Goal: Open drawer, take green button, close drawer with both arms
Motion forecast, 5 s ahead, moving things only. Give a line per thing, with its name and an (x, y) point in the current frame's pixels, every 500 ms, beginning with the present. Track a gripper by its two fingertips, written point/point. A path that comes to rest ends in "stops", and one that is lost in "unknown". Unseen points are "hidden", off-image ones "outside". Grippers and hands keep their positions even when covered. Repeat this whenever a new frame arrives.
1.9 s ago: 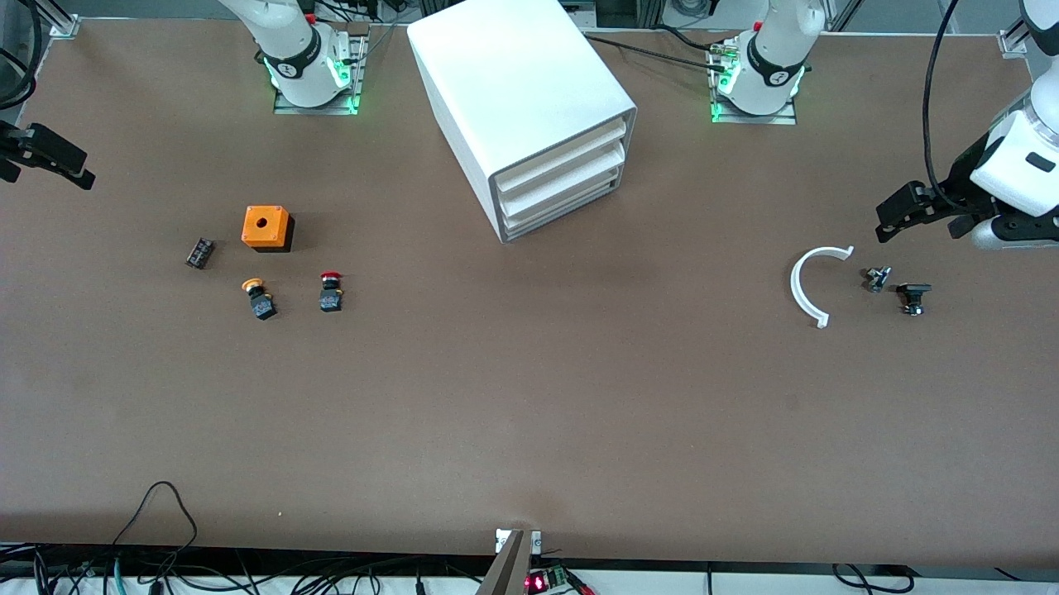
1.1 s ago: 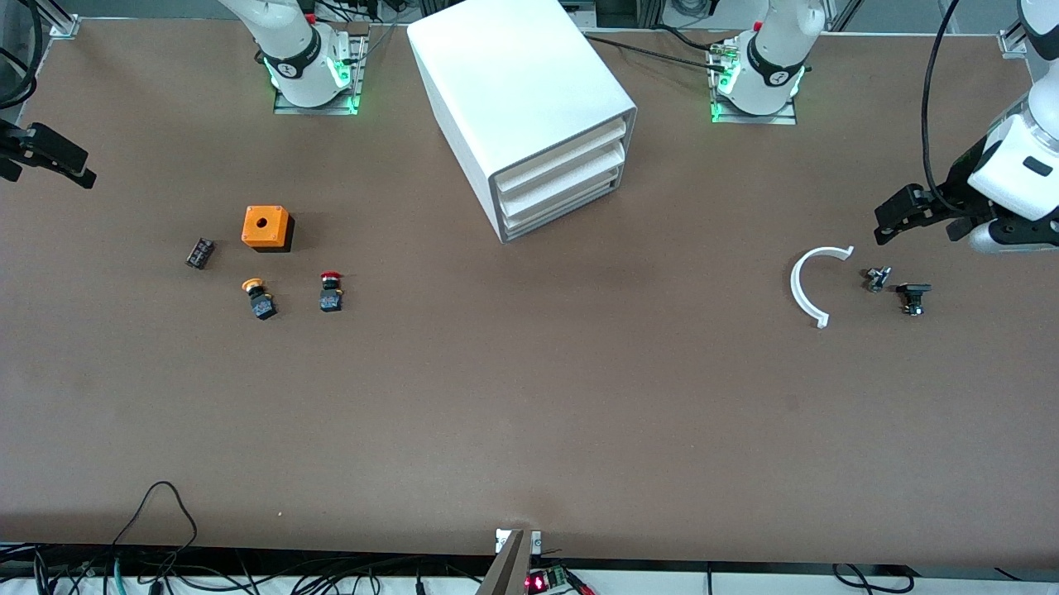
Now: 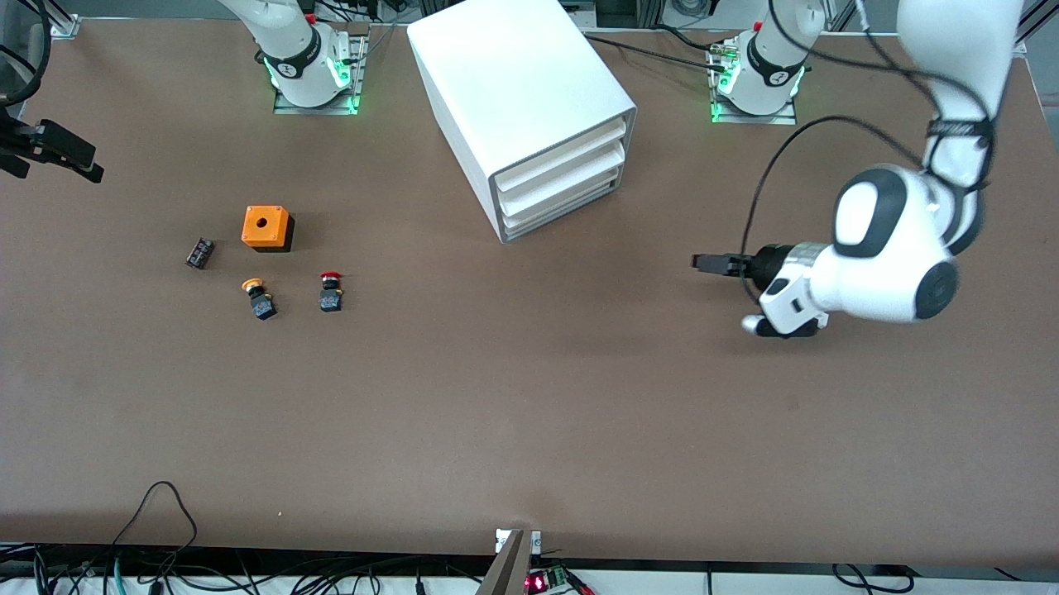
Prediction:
white bottom drawer: (536, 152) (536, 152) (536, 152) (536, 152) (559, 189) (580, 229) stops
green push button: hidden hidden hidden hidden (553, 195) (575, 233) (576, 238) (576, 238) hidden hidden (576, 238)
robot's left gripper: (691, 260)/(730, 263) (615, 233)/(636, 244) (559, 187)/(578, 201) (562, 178)/(569, 184) (585, 217)/(588, 219) (616, 273)/(624, 278) (702, 304)/(727, 322) (855, 252)/(910, 281) (929, 193)/(1003, 198) stops
robot's right gripper: (29, 172)/(98, 177) (57, 186)/(124, 188) (79, 198)/(142, 200) (112, 210)/(174, 209) (137, 214)/(199, 209) (239, 224)/(302, 204) (355, 235)/(408, 203) (508, 253)/(542, 210) (552, 276)/(570, 230) (571, 263)/(580, 218) (577, 255)/(582, 212)

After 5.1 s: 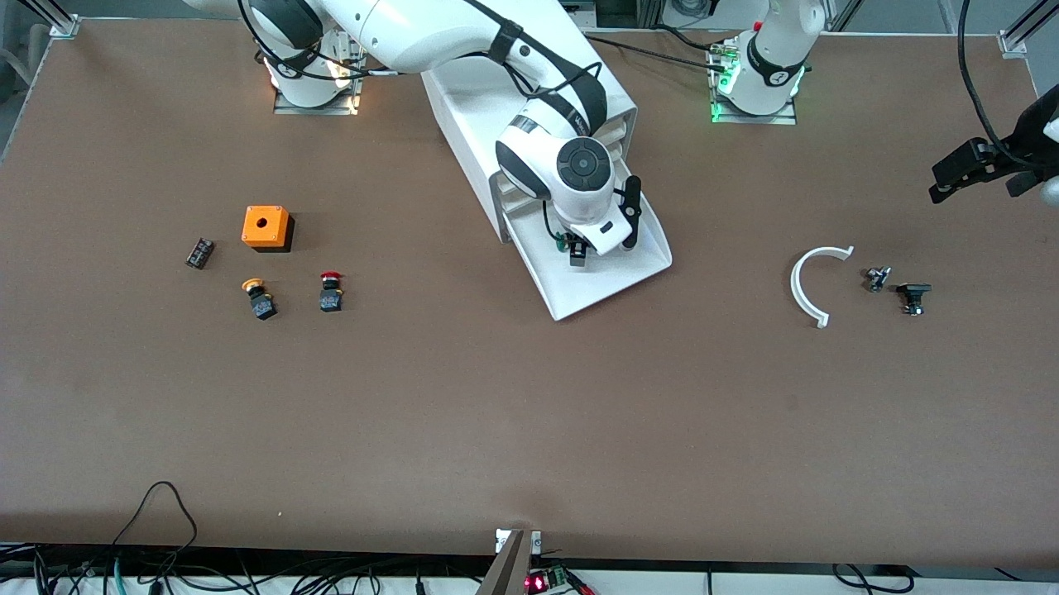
white bottom drawer: (582, 233) (582, 233) (582, 233) (582, 233) (582, 233) (582, 233) (582, 233) (582, 233) (574, 217) (557, 186) (538, 155)
green push button: (576, 238) (576, 238) (576, 238) (578, 242) (544, 273) hidden hidden hidden (391, 294) stops
robot's left gripper: (935, 197)/(1007, 191) (935, 198)/(1006, 192) (936, 199)/(1007, 193) (941, 200)/(1011, 193) (906, 212)/(976, 209) (790, 283)/(846, 278) (710, 320)/(757, 308) (638, 326)/(678, 309) (604, 300)/(643, 287) (580, 262)/(620, 254) (559, 224)/(600, 221)
robot's right gripper: (577, 255)/(581, 212) (574, 259)/(577, 220) (578, 249)/(578, 227) (585, 246)/(584, 228) (556, 279)/(560, 259) (499, 306)/(507, 286) (457, 312)/(467, 293) (412, 310)/(429, 299) (355, 309)/(374, 305) (354, 299)/(372, 301) (374, 292)/(391, 296)

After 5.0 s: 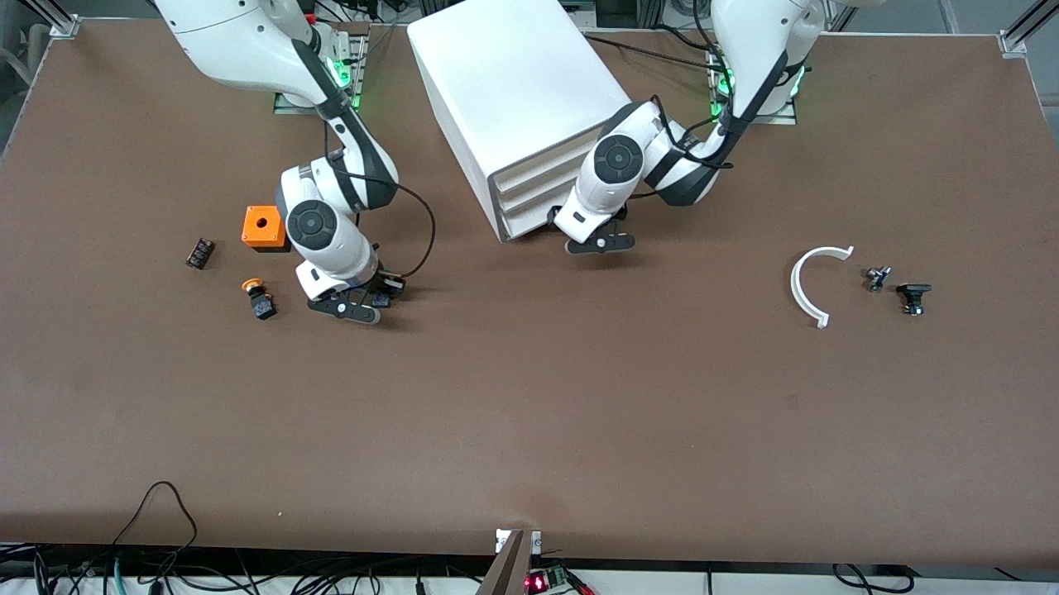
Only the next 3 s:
robot's left gripper: (560, 225)/(601, 222) (556, 219)/(597, 216) (580, 248)/(621, 241) (687, 300)/(733, 290) (865, 247)/(930, 252) (900, 220)/(975, 225) (908, 220)/(983, 225)
robot's right gripper: (372, 292)/(389, 296) (376, 297)/(402, 303) (349, 299)/(393, 312) (298, 294)/(346, 314) (131, 277)/(186, 294) (67, 231)/(130, 241) (64, 212)/(129, 218)

